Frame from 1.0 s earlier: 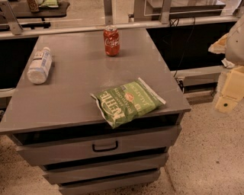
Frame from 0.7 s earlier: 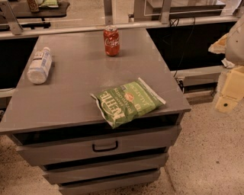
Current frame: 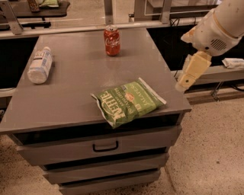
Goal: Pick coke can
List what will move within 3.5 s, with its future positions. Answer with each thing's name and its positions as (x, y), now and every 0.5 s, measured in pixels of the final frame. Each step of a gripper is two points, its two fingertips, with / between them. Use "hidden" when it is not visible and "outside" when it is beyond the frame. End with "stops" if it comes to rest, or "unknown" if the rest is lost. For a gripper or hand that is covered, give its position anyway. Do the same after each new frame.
robot gripper: (179, 89)/(182, 38) (157, 70)/(165, 27) (139, 58)/(151, 21) (125, 53)/(136, 24) (112, 48)/(120, 26) (109, 46)/(115, 29) (107, 44)/(111, 33) (105, 42)/(108, 35)

